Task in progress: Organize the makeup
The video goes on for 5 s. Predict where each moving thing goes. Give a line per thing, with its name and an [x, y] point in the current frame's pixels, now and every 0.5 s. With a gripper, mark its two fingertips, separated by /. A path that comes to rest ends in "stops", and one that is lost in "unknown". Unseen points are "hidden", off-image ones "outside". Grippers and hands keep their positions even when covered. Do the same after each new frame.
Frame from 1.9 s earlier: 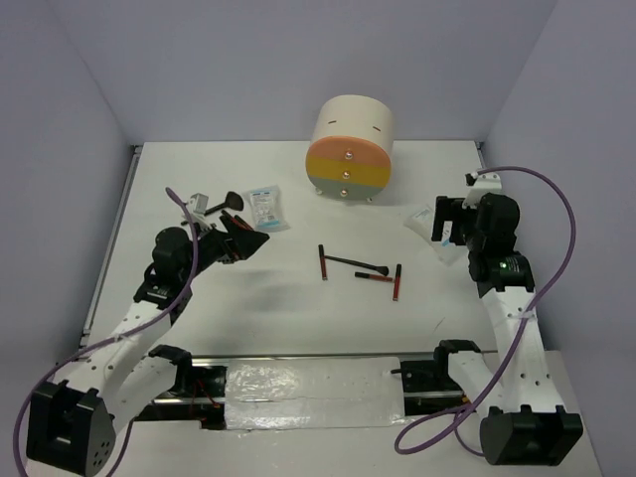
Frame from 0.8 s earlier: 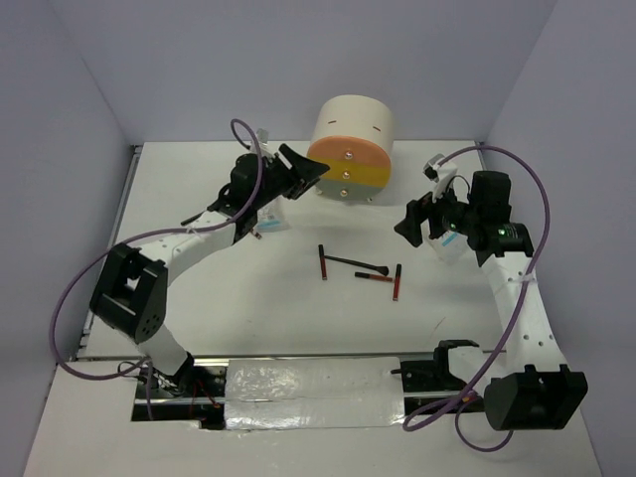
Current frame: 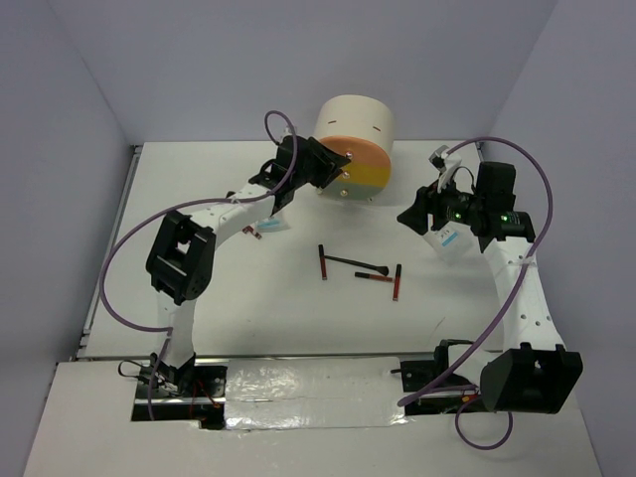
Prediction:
orange drawer: [349, 152] [349, 152] [349, 152] [348, 158] [346, 167] stops
white and blue cotton pad packet: [437, 234] [437, 234] [437, 234] [437, 234] [437, 234] [437, 234] [437, 234] [438, 232] [437, 225] [429, 192] [366, 140]
robot's left gripper: [341, 170]/[348, 160] [347, 163]/[354, 153] [350, 159]/[353, 153] [348, 169]/[352, 164] [344, 187]/[348, 182] [338, 191]/[348, 179] [308, 200]/[323, 191] [255, 245]/[275, 235] [236, 265]/[254, 253] stops
robot's right gripper: [398, 217]/[412, 206] [400, 216]/[414, 206] [401, 216]/[415, 206] [401, 216]/[415, 206] [401, 216]/[416, 205] [405, 224]/[427, 207] [423, 238]/[443, 223] [423, 243]/[441, 229] [432, 226]/[435, 224] [434, 201]/[434, 201] [376, 143]/[376, 143]

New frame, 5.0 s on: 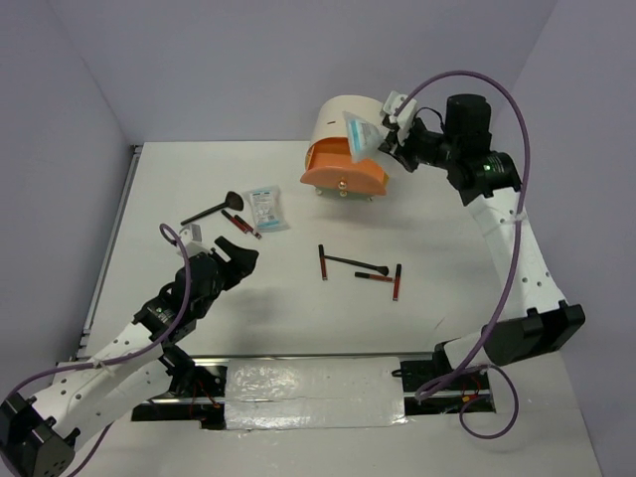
white and blue cotton pad packet: [367, 140] [347, 146] [345, 145] [339, 152] [334, 154] [339, 156] [344, 157] [345, 158] [345, 158] [347, 154] [348, 153]
robot's right gripper: [381, 145]/[381, 145] [349, 148]/[349, 148] [347, 146]/[347, 146] [349, 148]/[349, 148] [342, 158]/[342, 158] [347, 161]/[354, 148] [340, 151]/[347, 137] [327, 153]/[328, 150] [325, 165]/[327, 160] [330, 160]/[332, 156] [332, 161]/[335, 156]

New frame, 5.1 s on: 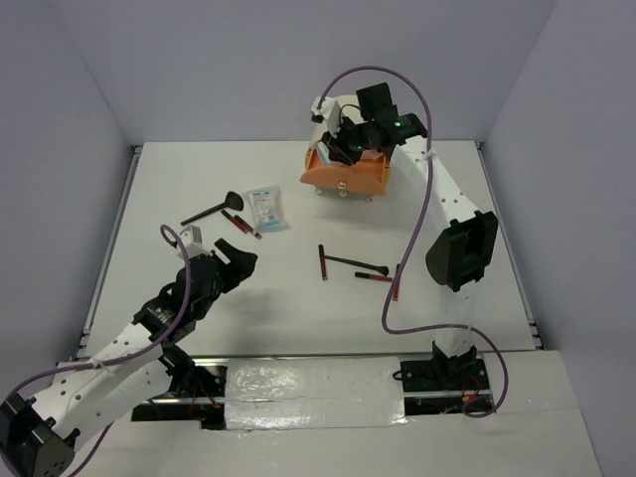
robot's left gripper: [236, 266]/[254, 254] [235, 266]/[253, 254] [234, 267]/[252, 255] [234, 267]/[252, 255] [233, 267]/[251, 255] [231, 267]/[249, 255] [230, 268]/[248, 256] [230, 269]/[248, 257] [234, 256]/[255, 245] [238, 222]/[252, 216] [250, 214]/[271, 208]
robot's right gripper: [330, 159]/[332, 153] [318, 146]/[320, 140] [316, 153]/[319, 147] [323, 149]/[326, 143] [314, 147]/[318, 138] [346, 149]/[347, 146] [345, 160]/[346, 158] [344, 155]/[345, 151] [341, 152]/[345, 143] [352, 140]/[371, 109] [374, 178]/[389, 150]

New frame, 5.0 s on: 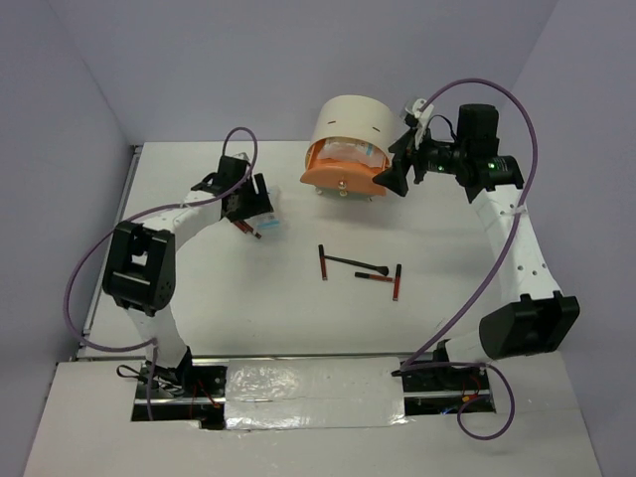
white and blue cotton pad packet: [265, 209] [265, 208] [260, 196] [286, 160] [329, 133] [346, 149] [353, 157] stops
robot's left gripper: [249, 215]/[271, 209] [253, 218]/[269, 214] [261, 206]/[264, 205] [255, 165]/[258, 167] [308, 142]/[309, 145] [331, 144]/[332, 150] [330, 134]/[334, 159] [314, 133]/[314, 133] [266, 199]/[269, 201] [244, 235]/[253, 237] [244, 235]/[254, 237]
robot's right gripper: [373, 177]/[388, 149] [379, 186]/[393, 159] [382, 189]/[396, 163] [385, 198]/[395, 171] [387, 204]/[396, 173] [389, 203]/[399, 172] [390, 200]/[400, 169] [370, 156]/[377, 144] [327, 154]/[331, 146] [325, 155]/[329, 149] [332, 151]/[337, 146]

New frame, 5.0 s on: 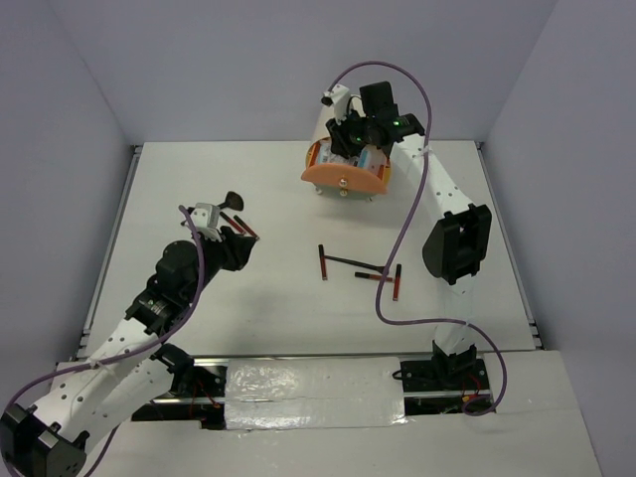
orange drawer: [346, 168] [346, 168] [346, 168] [346, 168] [346, 161] [349, 153] stops
robot's left gripper: [244, 235]/[254, 237] [243, 233]/[255, 235] [246, 229]/[248, 229] [244, 228]/[244, 228] [242, 231]/[248, 231] [245, 231]/[254, 230] [261, 230]/[271, 229] [296, 203]/[303, 201] [326, 181]/[336, 172] [337, 182]/[344, 172] [342, 180]/[348, 171]
robot's right gripper: [332, 151]/[337, 146] [329, 156]/[338, 145] [342, 175]/[342, 153] [345, 215]/[345, 211] [347, 185]/[348, 182] [348, 167]/[352, 159] [350, 166]/[357, 155] [354, 176]/[368, 145] [391, 180]/[398, 168] [398, 177]/[405, 167] [398, 182]/[405, 172]

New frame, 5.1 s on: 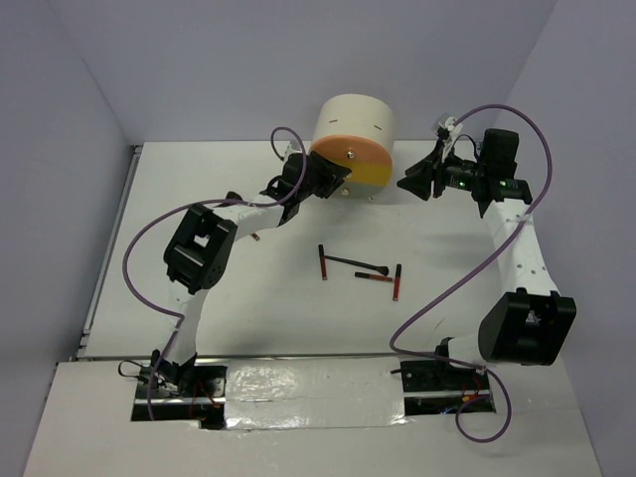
yellow drawer: [349, 171] [348, 171] [346, 178] [343, 186] stops
slim black makeup brush: [359, 264] [359, 264] [359, 264] [359, 264] [359, 264] [359, 264] [359, 264] [359, 264] [359, 263] [354, 247] [346, 231]
robot's left gripper: [343, 180]/[349, 171] [346, 178]/[349, 171] [342, 184]/[345, 179] [337, 208]/[340, 203] [330, 212]/[343, 198] [286, 221]/[295, 217] [227, 263]/[240, 258] [218, 280]/[234, 272] [214, 283]/[232, 274] [211, 283]/[233, 272] [212, 276]/[238, 264]
robot's right gripper: [398, 182]/[405, 171] [398, 183]/[405, 173] [397, 191]/[405, 180] [395, 209]/[403, 195] [377, 265]/[381, 234] [354, 273]/[354, 253] [343, 266]/[347, 251] [348, 268]/[352, 254] [350, 262]/[351, 258] [347, 241]/[347, 238] [330, 210]/[331, 206]

